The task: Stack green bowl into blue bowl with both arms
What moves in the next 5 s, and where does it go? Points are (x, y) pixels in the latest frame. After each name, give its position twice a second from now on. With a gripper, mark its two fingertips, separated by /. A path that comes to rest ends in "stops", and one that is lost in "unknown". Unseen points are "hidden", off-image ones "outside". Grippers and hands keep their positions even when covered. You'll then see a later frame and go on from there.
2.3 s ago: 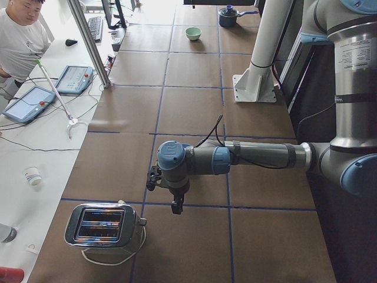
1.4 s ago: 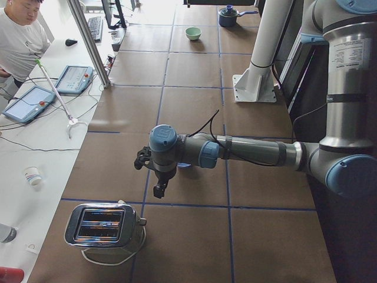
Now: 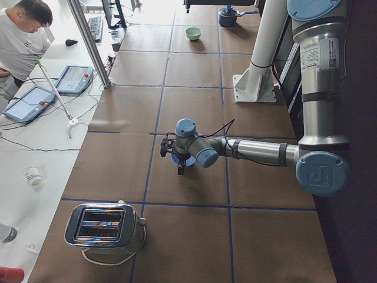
blue bowl: (183, 156) (183, 152) (182, 138) (180, 101) (185, 91) (190, 82) stops
robot's left gripper: (181, 174)/(183, 158) (183, 170)/(185, 162) (181, 153)/(181, 152) (181, 108)/(181, 108) (189, 89)/(189, 89) (190, 90)/(190, 90) (187, 90)/(187, 83) (178, 104)/(181, 92) (166, 150)/(174, 136) (185, 196)/(191, 176) (188, 200)/(193, 179)
robot's right gripper: (186, 16)/(185, 11) (186, 16)/(185, 11) (186, 16)/(185, 11) (187, 16)/(186, 12) (187, 16)/(186, 12) (187, 16)/(186, 12) (187, 16)/(186, 12) (185, 17)/(184, 13) (182, 18)/(181, 15) (185, 19)/(184, 16) (192, 27)/(191, 23)

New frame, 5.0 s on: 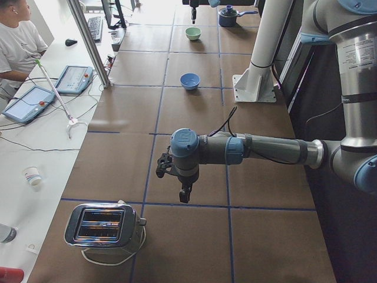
green bowl: (193, 34) (193, 34) (192, 38) (190, 49) (188, 61) (187, 71) (189, 77) stops
robot's right gripper: (192, 26)/(191, 22) (194, 33)/(193, 29) (193, 33)/(193, 33) (185, 34)/(184, 34) (182, 49)/(182, 49) (190, 69)/(190, 69) (191, 74)/(191, 73) (191, 76)/(193, 73) (180, 66)/(183, 60) (170, 41)/(170, 35) (179, 19)/(177, 14)

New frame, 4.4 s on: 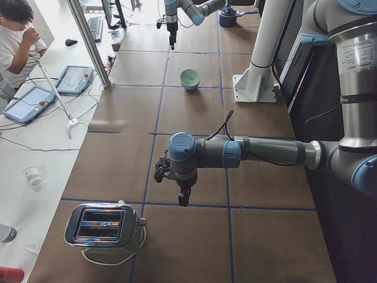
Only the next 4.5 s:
robot's right gripper: (170, 47)/(172, 40) (176, 22)/(175, 17) (191, 10)/(189, 6) (198, 10)/(197, 5) stops

